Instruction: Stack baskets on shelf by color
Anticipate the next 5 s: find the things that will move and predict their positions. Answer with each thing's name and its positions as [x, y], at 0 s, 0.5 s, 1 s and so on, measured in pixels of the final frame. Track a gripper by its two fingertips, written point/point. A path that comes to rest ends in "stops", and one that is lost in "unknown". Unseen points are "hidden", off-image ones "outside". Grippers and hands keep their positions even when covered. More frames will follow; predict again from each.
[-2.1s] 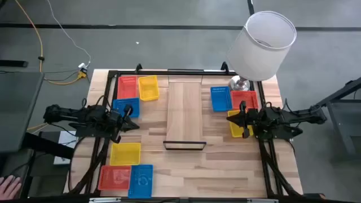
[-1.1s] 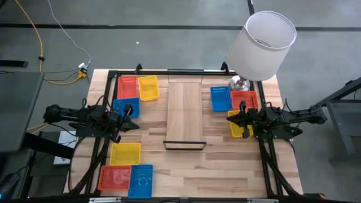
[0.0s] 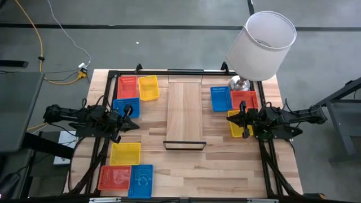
yellow plastic basket: [148, 88] [148, 88] [148, 88] [148, 88] [148, 88] [148, 88] [149, 83] [164, 94] [176, 100] [184, 99] [186, 102]
robot's left gripper: [139, 128]/[139, 128] [140, 127]/[140, 127] [140, 115]/[140, 115] [148, 100]/[150, 105] [152, 96]/[153, 102] [148, 94]/[149, 99] [149, 97]/[149, 97] [156, 103]/[156, 103] [170, 103]/[170, 103] [173, 100]/[172, 100] [177, 99]/[174, 99]

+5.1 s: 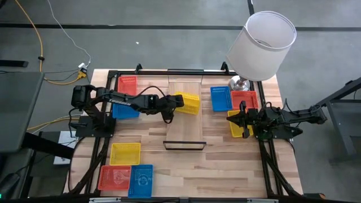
yellow plastic basket: [186, 103] [192, 100] [193, 100] [193, 100] [193, 100] [193, 100] [193, 100] [192, 99] [187, 97] [183, 96] [181, 95]
robot's left gripper: [177, 98]/[174, 99] [180, 94]/[177, 95] [180, 95]/[179, 97] [176, 112]/[176, 112] [162, 114]/[162, 114] [160, 120]/[160, 120] [161, 117]/[161, 117] [161, 120]/[161, 120] [161, 120]/[161, 120] [162, 121]/[162, 121] [159, 111]/[159, 111]
robot's right gripper: [227, 119]/[227, 119] [227, 119]/[227, 119] [227, 119]/[227, 119] [227, 119]/[227, 119] [229, 116]/[229, 116] [223, 110]/[223, 110] [209, 109]/[209, 109] [199, 108]/[199, 108] [186, 110]/[186, 110] [178, 108]/[178, 108] [193, 100]/[193, 100]

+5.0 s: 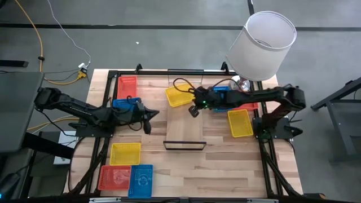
robot's left gripper: [159, 111]/[159, 111] [164, 108]/[164, 108] [168, 104]/[168, 104] [171, 102]/[171, 102] [171, 101]/[171, 101] [169, 103]/[169, 103] [163, 112]/[163, 112] [157, 122]/[157, 122] stops
robot's right gripper: [193, 100]/[193, 100] [197, 93]/[197, 93] [195, 94]/[195, 94] [196, 99]/[196, 99] [198, 99]/[198, 99] [209, 96]/[209, 96] [225, 112]/[225, 112] [234, 142]/[234, 142] [236, 146]/[237, 141] [241, 142]/[243, 134] [241, 138]/[242, 134]

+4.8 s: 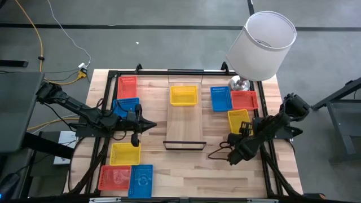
yellow plastic basket: [240, 123] [239, 126] [219, 118] [198, 101] [181, 88] [182, 91] [184, 90] [184, 93] stops
robot's left gripper: [157, 125]/[157, 125] [157, 125]/[157, 125] [157, 126]/[157, 126] [154, 137]/[154, 137] [149, 147]/[149, 147] [150, 145]/[150, 145] [151, 144]/[151, 144] [151, 144]/[151, 144] [152, 140]/[152, 140] stops
robot's right gripper: [241, 138]/[242, 132] [240, 141]/[240, 140] [224, 124]/[224, 124] [201, 100]/[201, 100] [192, 96]/[192, 96] [194, 98]/[194, 98] [197, 96]/[197, 96] [198, 95]/[193, 92] [192, 94]/[192, 91] [185, 86]/[185, 86] [188, 82]/[188, 82]

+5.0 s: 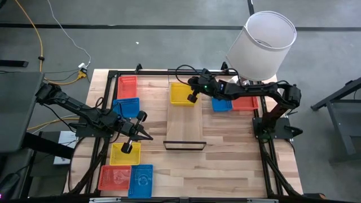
yellow plastic basket: [125, 154] [125, 154] [125, 154] [125, 154] [125, 154] [125, 154] [125, 154] [125, 154] [125, 153] [126, 152] [134, 133]
robot's left gripper: [153, 140]/[153, 140] [153, 140]/[153, 140] [155, 137]/[155, 137] [157, 131]/[157, 131] [158, 126]/[158, 126] [160, 122]/[160, 128] [138, 138]/[138, 146] [133, 140]/[133, 147] [131, 140]/[131, 147] [130, 143]/[130, 144] [136, 126]/[136, 126]
robot's right gripper: [188, 82]/[188, 82] [191, 82]/[191, 82] [192, 82]/[192, 82] [210, 98]/[210, 98] [211, 110]/[211, 110] [210, 111]/[210, 111] [209, 112]/[209, 112] stops

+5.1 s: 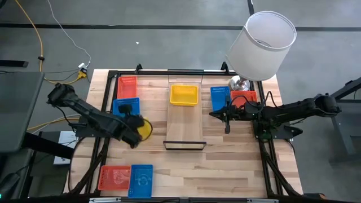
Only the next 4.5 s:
yellow plastic basket: [136, 129] [164, 98] [177, 91] [183, 95] stops
robot's left gripper: [138, 118]/[138, 118] [165, 87]/[165, 87] [182, 81]/[182, 81] [187, 84]/[187, 84] [187, 83]/[187, 85] [189, 80]/[190, 85] [202, 82]/[202, 82] [190, 83]/[190, 83] [186, 81]/[186, 81] [187, 85]/[187, 85]

